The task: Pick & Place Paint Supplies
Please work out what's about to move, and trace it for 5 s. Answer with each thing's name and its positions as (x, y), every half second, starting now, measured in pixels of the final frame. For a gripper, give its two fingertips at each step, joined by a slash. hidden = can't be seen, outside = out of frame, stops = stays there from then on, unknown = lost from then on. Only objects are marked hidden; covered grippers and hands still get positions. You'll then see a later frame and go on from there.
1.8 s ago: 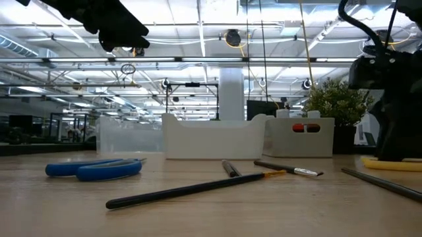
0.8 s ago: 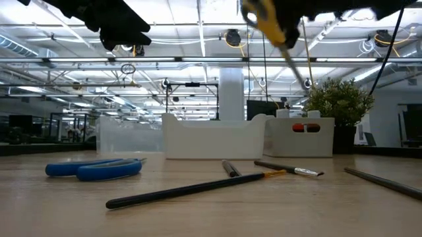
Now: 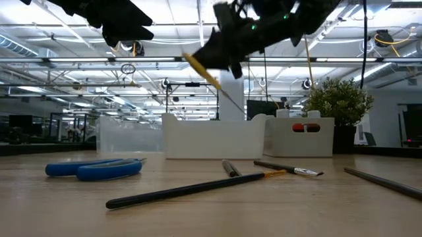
blue scissors: (98, 169) (98, 169) (98, 169) (111, 168) (144, 167) (178, 166) (202, 164) (204, 164) (200, 164) (201, 133) (202, 93)
white bin with raised ends: (214, 138) (219, 138) (225, 138) (229, 138) stops
black brush with gold ferrule: (194, 189) (194, 189) (194, 189) (196, 189) (199, 189) (202, 188) (213, 192) (224, 196) (231, 199) stops
flat brush with silver ferrule: (289, 169) (289, 169) (289, 169) (289, 169) (289, 169) (290, 169) (308, 167) (315, 167) stops
short round-tipped black brush: (228, 169) (228, 169) (228, 169) (232, 169) (240, 169) (249, 169) (275, 166) (284, 165) stops
thin black brush: (234, 169) (234, 169) (234, 169) (238, 169) (247, 169) (257, 169) (283, 167) (293, 166) stops
robot's left gripper: (154, 36)/(152, 23) (154, 36)/(152, 23) (154, 36)/(152, 23) (143, 51)/(134, 27) (86, 160)/(70, 155) (100, 175)/(89, 165) (205, 99)/(210, 82) (201, 13)/outside outside outside outside
robot's right gripper: (190, 64)/(192, 67) (196, 103)/(198, 105) (191, 98)/(200, 104) (186, 19)/(184, 40) outside outside outside/(209, 15) (223, 152)/(227, 148) (232, 182)/(234, 178) (231, 176)/(233, 174) (216, 112)/(218, 113)

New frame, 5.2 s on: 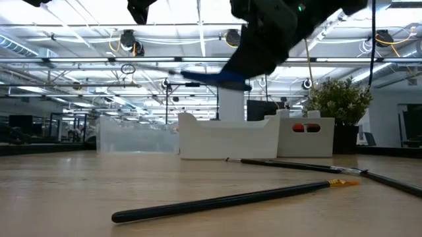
blue scissors: (203, 78) (223, 93) (244, 109) (256, 118) hidden hidden hidden hidden hidden hidden hidden
black brush with gold ferrule: (232, 200) (232, 200) (232, 200) (232, 200) (232, 199) (231, 195) (231, 188) (235, 131) (230, 46) (210, 40) (203, 40)
robot's left gripper: outside outside outside outside outside outside outside outside outside (169, 9)/outside (166, 17)/outside
robot's right gripper: (218, 87)/(220, 89) (241, 105)/(243, 105) (253, 121)/(255, 121) (238, 110)/(246, 113) (281, 44)/(265, 74) (346, 191)/(305, 180) (343, 215)/(327, 208) (334, 189)/(334, 189) (286, 55)/(286, 55) (263, 66)/(263, 66) (250, 61)/(250, 61)

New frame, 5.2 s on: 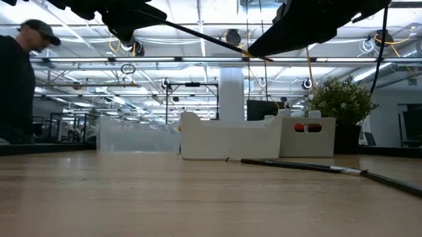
black brush with gold ferrule: (201, 36) (201, 28) (192, 25) (183, 22) (158, 55) (135, 106) (141, 141) (142, 149) stops
robot's left gripper: (166, 17)/outside (169, 20)/(159, 2) (165, 15)/(162, 9) (167, 4)/(166, 4) (136, 33)/(136, 33) (123, 97)/(124, 97) (127, 97)/(134, 97) (144, 67)/(148, 59) (143, 71)/(147, 64) (142, 76)/(146, 69) (142, 76)/(146, 69)
robot's right gripper: (248, 60)/(248, 60) (244, 52)/(244, 52) (244, 52)/(244, 52) (247, 40)/(247, 42) outside outside outside outside (408, 53)/(360, 68) outside/(410, 219) (381, 235)/(358, 226)

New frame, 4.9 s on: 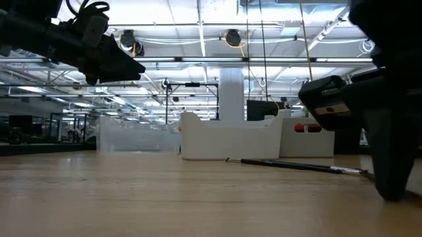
long black paintbrush: (395, 188) (373, 174) (346, 126) (300, 11) (268, 2) (268, 3) (258, 3) (202, 8) (165, 30) (145, 86) (139, 132)
robot's left gripper: (142, 76)/(146, 69) (142, 76)/(146, 69) (142, 76)/(146, 69) (149, 62)/(149, 47) (197, 5)/outside outside outside outside (161, 48)/(161, 48) (140, 103)/(140, 103) (129, 126)/(133, 127)
robot's right gripper: outside/(368, 228) (332, 219)/(331, 219) (269, 101)/(269, 101) outside outside outside outside outside outside (231, 22)/(236, 26) (223, 34)/(227, 39)

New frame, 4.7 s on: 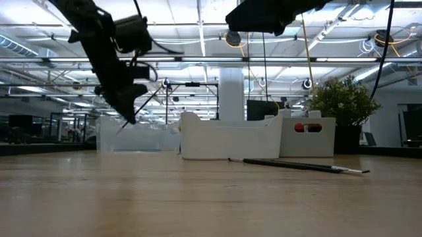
long black paintbrush: (141, 108) (137, 148) stops
flat brush with silver ferrule: (317, 167) (317, 167) (317, 167) (317, 167) (317, 167) (316, 167) (322, 166) (323, 165) (312, 164) (299, 141) (278, 156)
short round-tipped black brush: (284, 165) (284, 165) (284, 165) (284, 165) (284, 165) (284, 165) (279, 165) (278, 165) (247, 166) (221, 168) (212, 169)
thin black brush: (293, 166) (293, 166) (293, 166) (293, 166) (293, 166) (293, 166) (291, 166) (290, 166) (270, 168) (250, 171) (243, 171)
robot's left gripper: (135, 121)/(135, 121) (129, 125)/(134, 127) (176, 84)/(182, 81) (202, 29)/(203, 19) (191, 20)/(190, 7) (191, 21)/(190, 9) (190, 24)/(189, 11) (190, 24)/(189, 11) (190, 24)/(189, 11) (192, 30)/(192, 18) (210, 20)/(209, 7)
robot's right gripper: (225, 26)/(228, 31) (224, 38)/(227, 43) (249, 49)/(248, 58) (253, 119)/(251, 121) (321, 149)/(317, 150) (338, 183)/(332, 179) (358, 183)/(352, 178) (359, 181)/(353, 177) (357, 179)/(357, 179) (342, 145)/(342, 145) (317, 61)/(317, 61)

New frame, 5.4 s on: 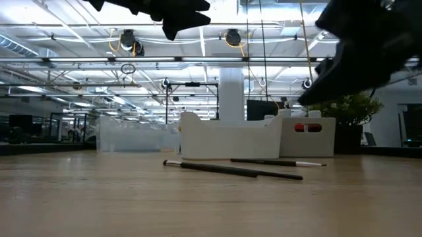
flat brush with silver ferrule: (278, 163) (278, 163) (284, 147) (290, 132) (289, 126) (286, 122) (284, 118) (280, 115) stops
robot's left gripper: (210, 21)/(208, 8) (210, 22)/(208, 9) (209, 22)/(208, 10) (209, 23)/(208, 10) (215, 52)/(212, 40) (228, 81)/(223, 72) (234, 110)/(231, 105) (240, 110)/(239, 106) (249, 109)/(248, 104) (271, 122)/(274, 119) (269, 123)/(269, 123)
robot's right gripper: (297, 104)/(295, 105) (295, 187)/(293, 179) (339, 212)/(338, 211) (314, 156)/(314, 156) (307, 132)/(307, 132) (306, 130)/(306, 130) (304, 128)/(304, 128) (300, 123)/(300, 123) stops

